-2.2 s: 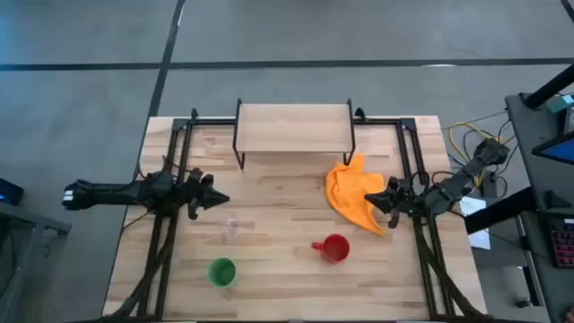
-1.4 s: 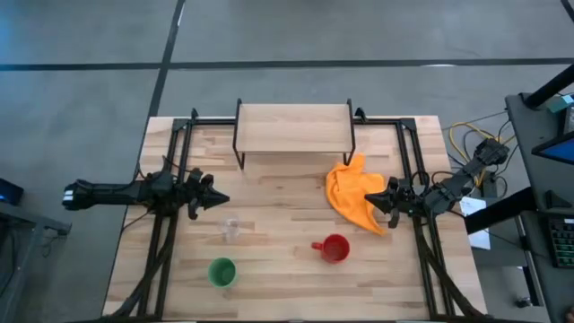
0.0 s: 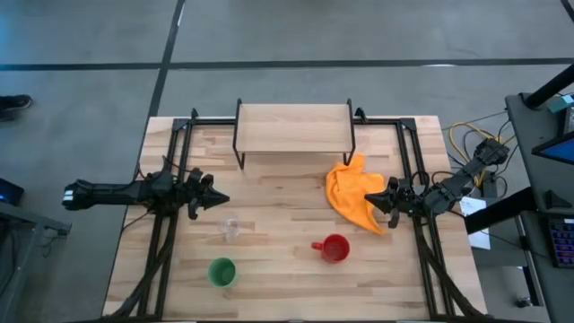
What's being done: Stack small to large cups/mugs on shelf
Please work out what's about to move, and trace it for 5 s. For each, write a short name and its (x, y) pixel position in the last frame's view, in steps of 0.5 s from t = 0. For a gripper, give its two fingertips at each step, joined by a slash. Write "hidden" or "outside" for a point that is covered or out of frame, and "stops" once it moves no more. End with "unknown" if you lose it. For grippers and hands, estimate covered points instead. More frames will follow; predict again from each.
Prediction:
robot's left gripper: (230, 201)/(230, 201) (230, 201)/(230, 201) (230, 201)/(230, 201) (229, 201)/(229, 201) (230, 201)/(230, 201) (230, 195)/(230, 195) (225, 179)/(225, 179) (227, 186)/(227, 186) (227, 203)/(227, 205) (228, 209)/(230, 213) (226, 214)/(228, 218)
robot's right gripper: (364, 196)/(364, 196) (364, 196)/(364, 196) (364, 196)/(364, 196) (365, 191)/(365, 191) (365, 191)/(365, 191) (367, 190)/(367, 190) (386, 174)/(386, 174) (391, 165)/(391, 165) (382, 172)/(382, 172) (374, 179)/(374, 179) (373, 180)/(373, 180)

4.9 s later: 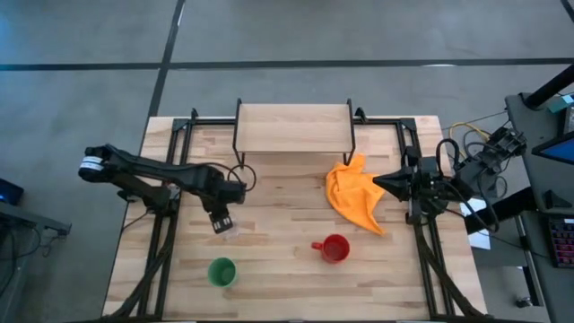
clear plastic cup: (231, 229) (231, 229) (231, 229) (230, 227) (230, 225) (236, 208) (249, 148) (253, 122) stops
robot's left gripper: (222, 213)/(224, 217) (224, 214)/(226, 218) (228, 209)/(230, 213) (227, 206)/(229, 210) (229, 208)/(231, 212) (232, 199)/(232, 199) (235, 121)/(235, 121) (240, 108)/(240, 108) (244, 113)/(244, 113) (247, 111)/(247, 111) (244, 107)/(246, 110)

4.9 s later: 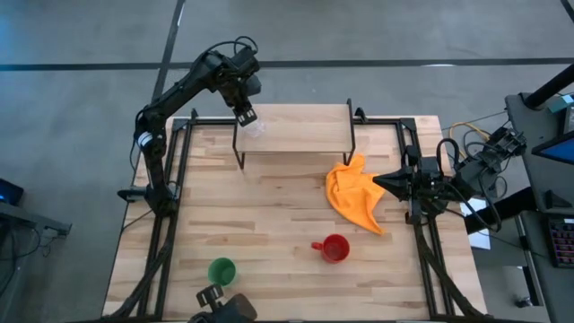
robot's left gripper: (244, 107)/(246, 111) (245, 105)/(246, 109) (245, 138)/(246, 142) (287, 185)/(288, 189) (312, 213)/(313, 217) (314, 212)/(315, 216) (318, 220)/(318, 225) (307, 241)/(306, 245) (314, 241)/(313, 246) (318, 239)/(317, 244) (319, 240)/(318, 244)
robot's right gripper: (374, 179)/(374, 179) (374, 179)/(374, 179) (373, 179)/(373, 179) (365, 188)/(365, 187) (365, 197)/(366, 192) (363, 221)/(365, 218) (357, 228)/(360, 225) (355, 229)/(357, 227) stops

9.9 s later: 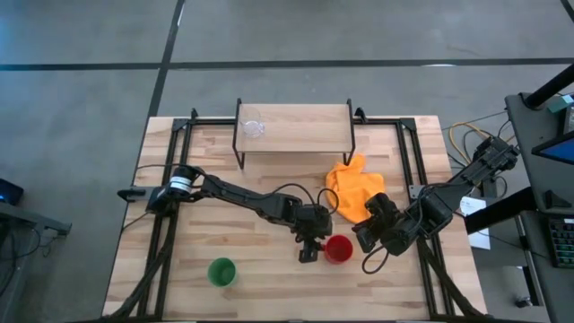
red mug: (337, 249) (337, 249) (337, 244) (328, 207) (293, 134) (291, 128) stops
robot's left gripper: (325, 240)/(324, 250) (325, 240)/(325, 250) (325, 244)/(324, 245) (315, 207)/(315, 208) (282, 140)/(283, 142) (279, 133)/(280, 135) (278, 130)/(280, 133) (278, 129)/(279, 131) (278, 126)/(279, 129) (277, 126)/(281, 132) (268, 120)/(273, 128)
robot's right gripper: (353, 229)/(355, 226) (353, 229)/(355, 226) (353, 228)/(355, 226) (352, 224)/(354, 222) (350, 217)/(353, 214) (349, 212)/(352, 209) stops

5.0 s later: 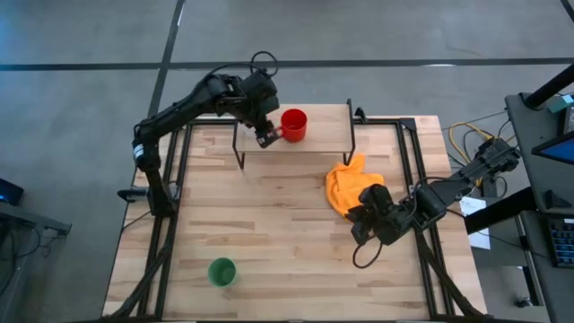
robot's left gripper: (268, 120)/(273, 128) (251, 153)/(254, 161) (227, 219)/(232, 226) (230, 273)/(237, 279) (235, 281)/(241, 288) (235, 278)/(242, 285) (238, 274)/(238, 274) (272, 232)/(272, 232) (281, 210)/(281, 210) (283, 212)/(283, 216) (288, 208)/(288, 214)
robot's right gripper: (345, 215)/(348, 211) (328, 217)/(329, 212) (324, 216)/(326, 211) (320, 202)/(322, 198) (319, 201)/(322, 196) (319, 201)/(322, 196) (320, 201)/(322, 196) (339, 195)/(341, 190) (349, 182)/(351, 177) stops

